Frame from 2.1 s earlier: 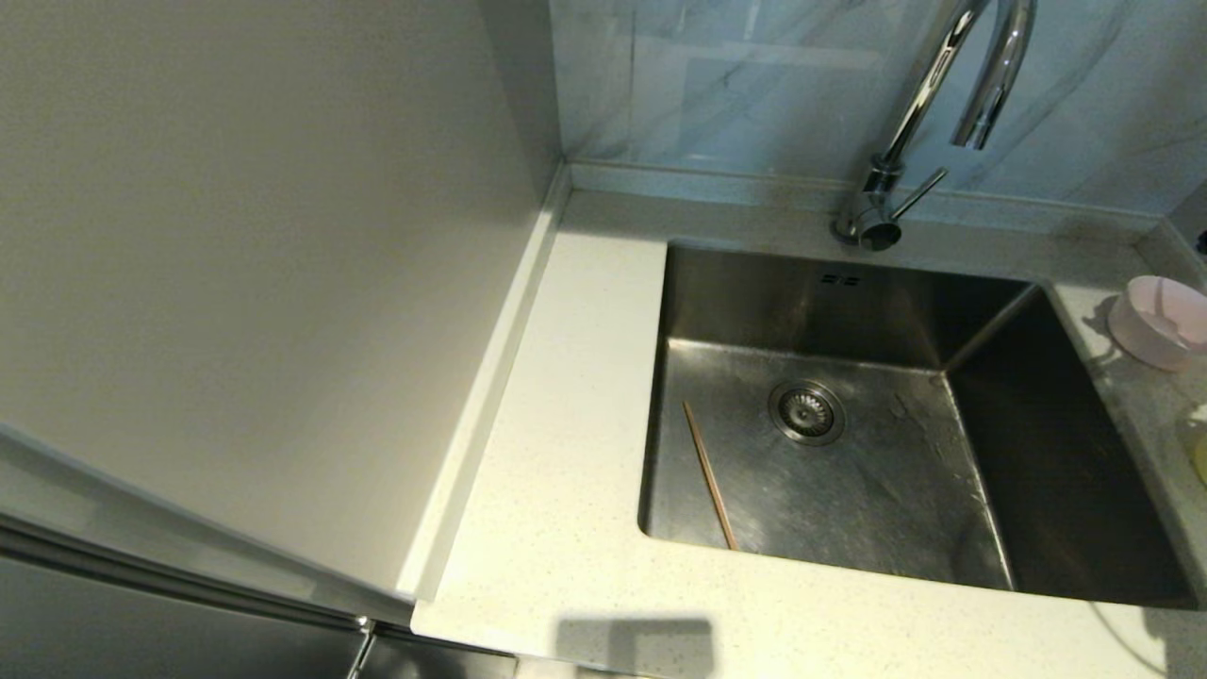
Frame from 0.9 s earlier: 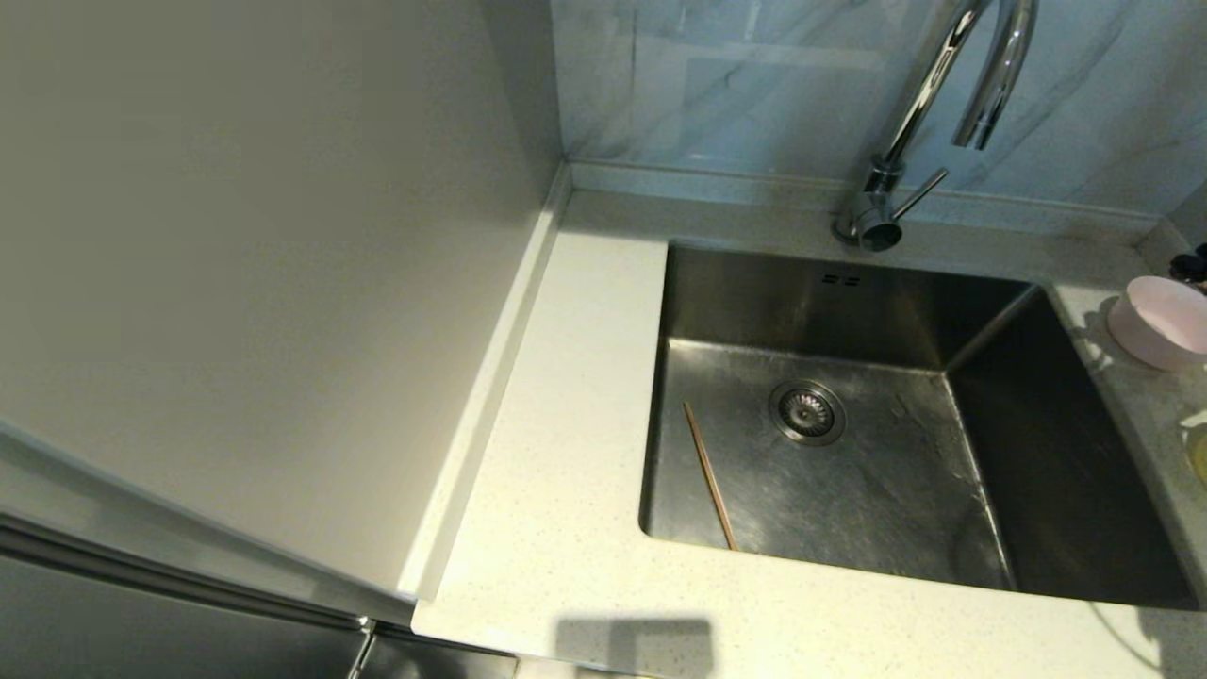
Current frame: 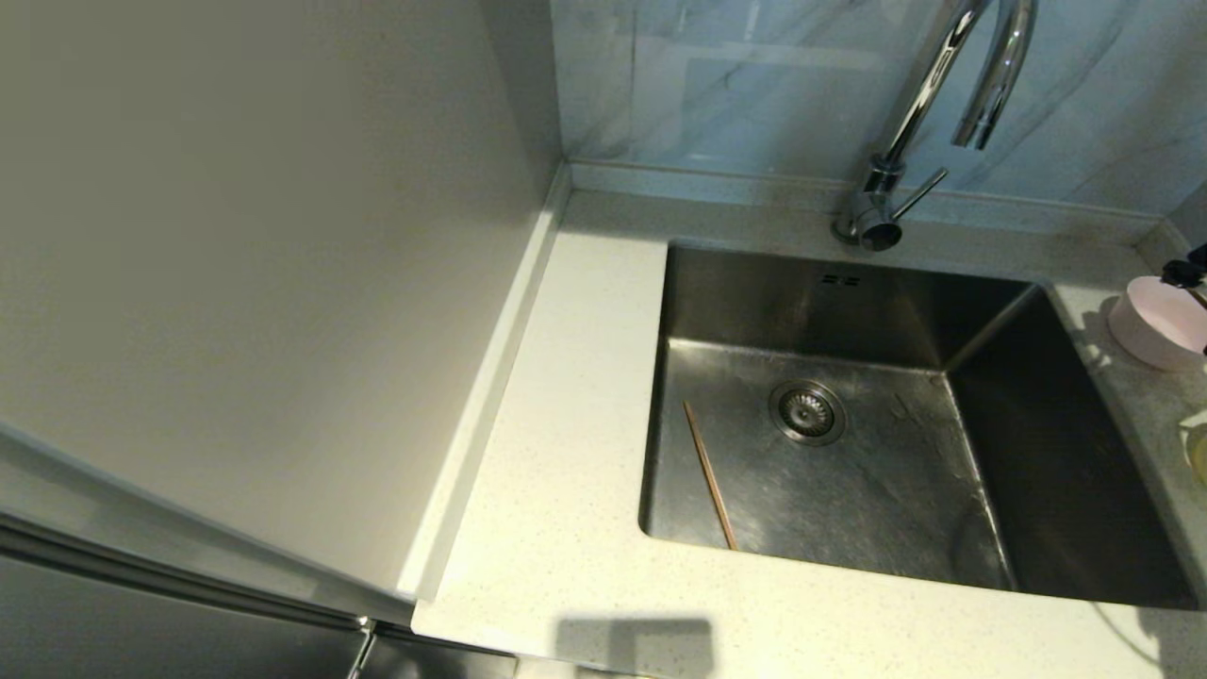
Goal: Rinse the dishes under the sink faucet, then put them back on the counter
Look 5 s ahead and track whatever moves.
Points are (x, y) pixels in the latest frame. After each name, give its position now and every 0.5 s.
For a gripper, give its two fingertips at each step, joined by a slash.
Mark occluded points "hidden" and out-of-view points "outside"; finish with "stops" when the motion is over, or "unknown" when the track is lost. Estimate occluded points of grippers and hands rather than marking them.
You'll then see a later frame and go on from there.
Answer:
robot's right gripper: outside outside outside outside outside outside (1151, 302)/outside (1051, 325)/(1104, 310) (982, 403)/(984, 402) (926, 429)/(928, 428) (937, 432)/(939, 432)

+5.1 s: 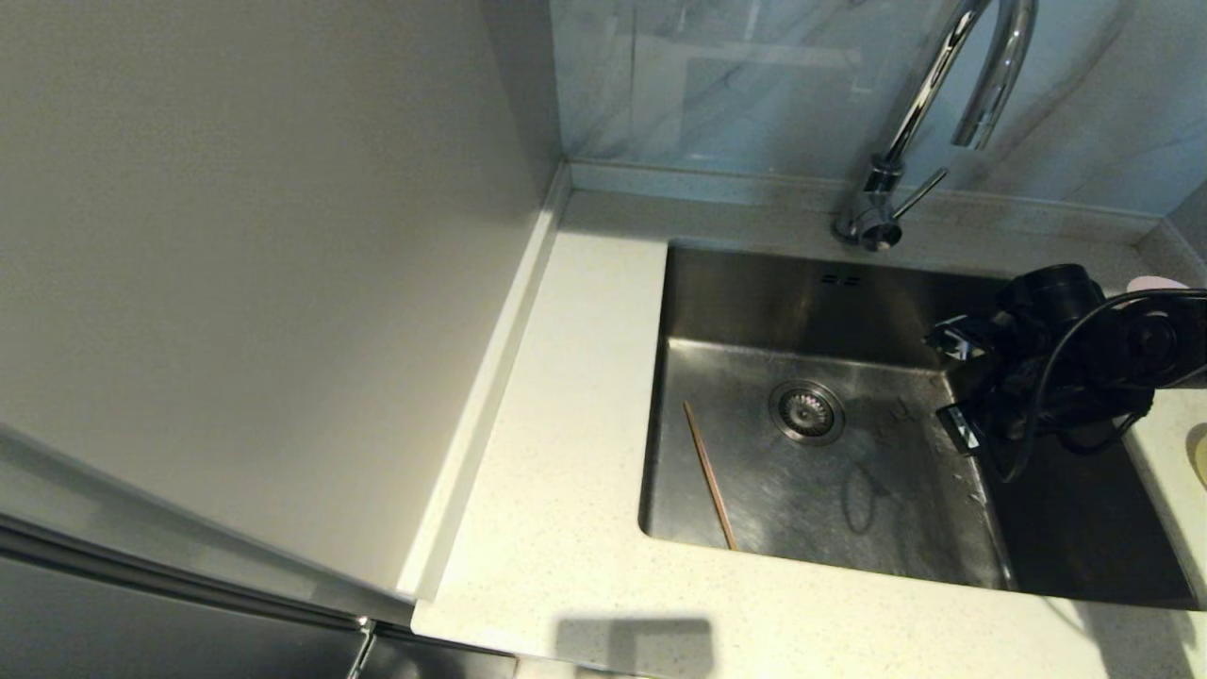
robot's right gripper: (951, 439)/(953, 438) (995, 474)/(997, 473) (1047, 465)/(1049, 465) (993, 498)/(995, 497) (963, 520)/(964, 519) (879, 507)/(880, 506) (781, 489)/(782, 488) (726, 455)/(760, 440) (712, 445)/(761, 427) (695, 456)/(749, 433) (678, 447)/(733, 424)

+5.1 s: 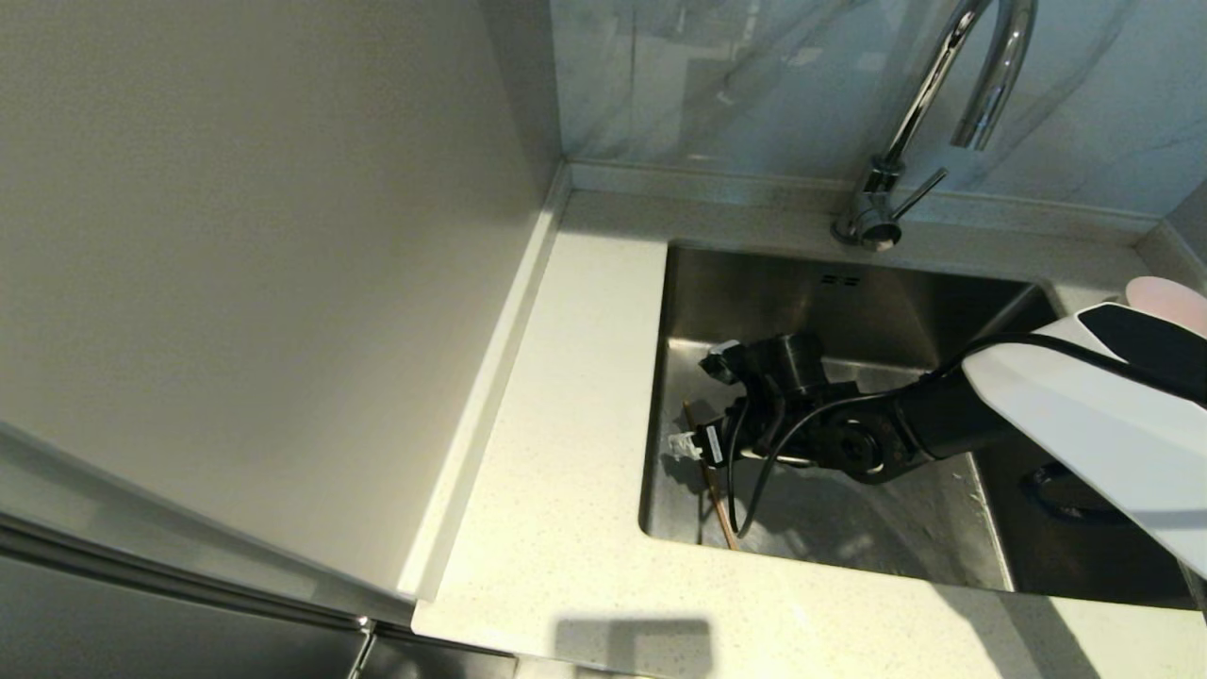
brown wooden chopstick: (711, 479) (711, 479) (711, 479) (711, 480) (712, 481) (712, 482) (719, 480) (734, 471) (745, 461) (754, 444) (763, 403)
robot's right gripper: (677, 450)/(732, 426) (683, 464)/(734, 434) (676, 463)/(725, 432) (675, 457)/(723, 425) (682, 465)/(728, 431) (684, 466)/(730, 432) (693, 461)/(724, 438) (709, 443)/(710, 442) (712, 426)/(713, 425) (732, 409)/(733, 408) (746, 376)/(748, 375)

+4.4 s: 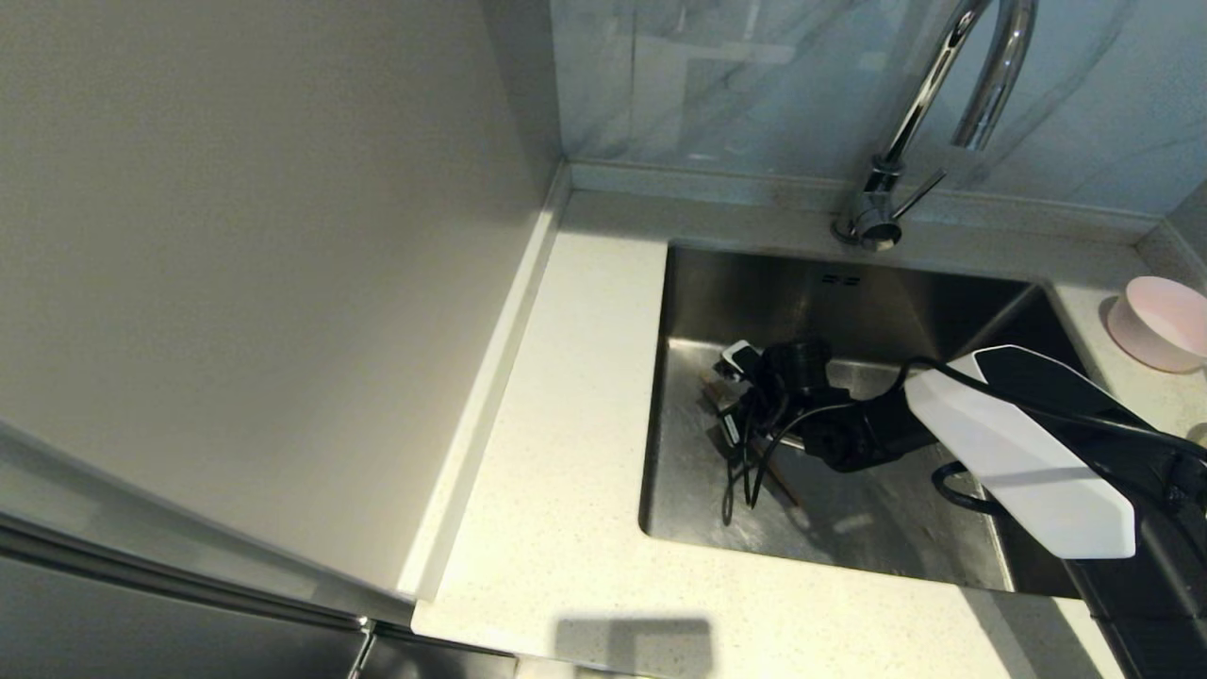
brown wooden chopstick: (752, 453) (762, 411) (773, 373) (795, 362) (812, 360) (836, 362) (862, 356) (881, 353) (913, 336) (950, 325) (990, 307)
robot's right gripper: (727, 413)/(728, 412) (744, 384)/(746, 384) (755, 341)/(756, 341) (781, 333)/(783, 332) (795, 332)/(797, 332) (815, 331)/(817, 331) (851, 322)/(853, 322) (877, 320)/(879, 320) (912, 311)/(914, 311) (947, 294)/(949, 293) (990, 245)/(992, 245)

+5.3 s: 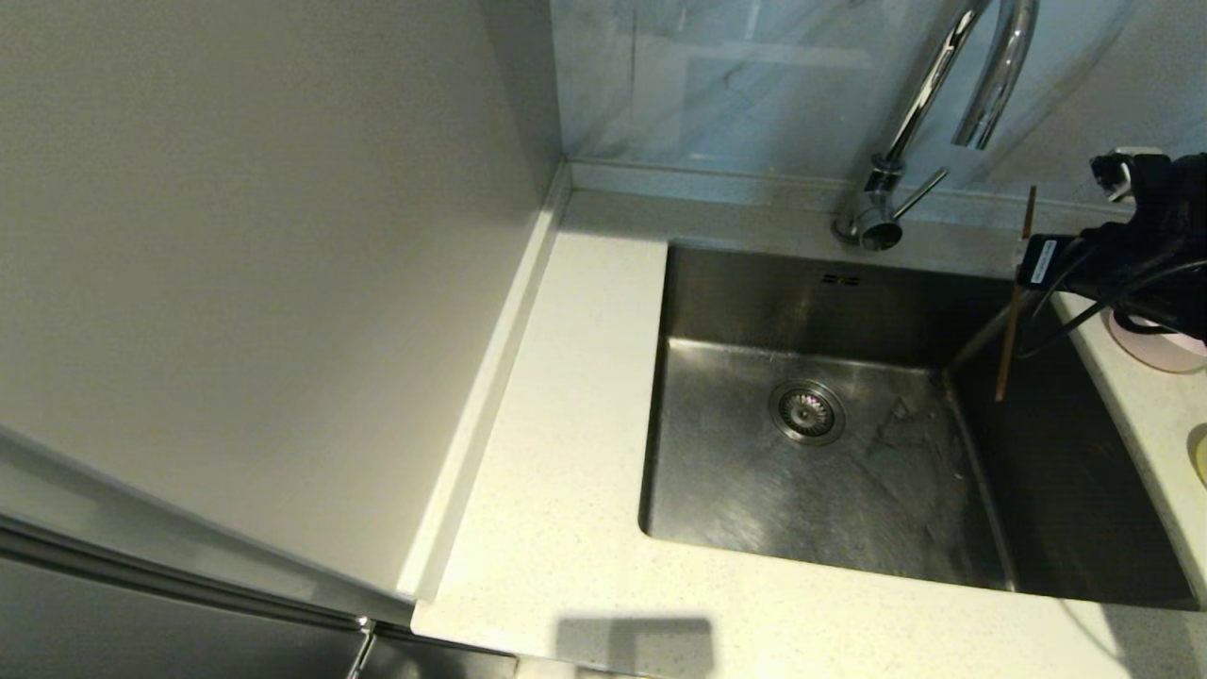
brown wooden chopstick: (1017, 294) (1103, 238) (1162, 217) (1192, 253) (1198, 250) (1197, 243) (1201, 272) (1200, 286) (1202, 316) (1202, 342) (1200, 341)
robot's right gripper: (1024, 252)/(1027, 252) (1118, 191)/(1122, 190) (1157, 166)/(1161, 165) (1171, 221)/(1174, 219) outside outside outside outside outside outside (1185, 336)/outside

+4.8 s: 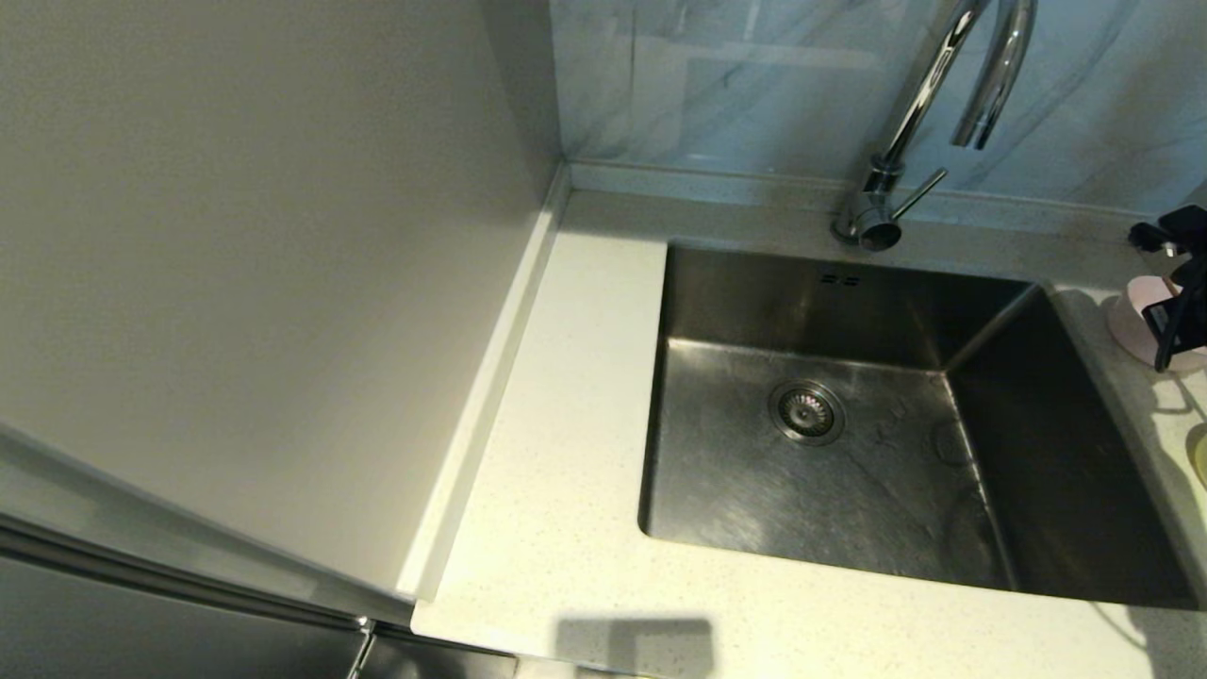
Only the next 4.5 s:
robot's right gripper: (1203, 330)/outside (1167, 326)/outside (1157, 315)/outside (1153, 260)/outside (1170, 254)/outside outside outside outside outside outside

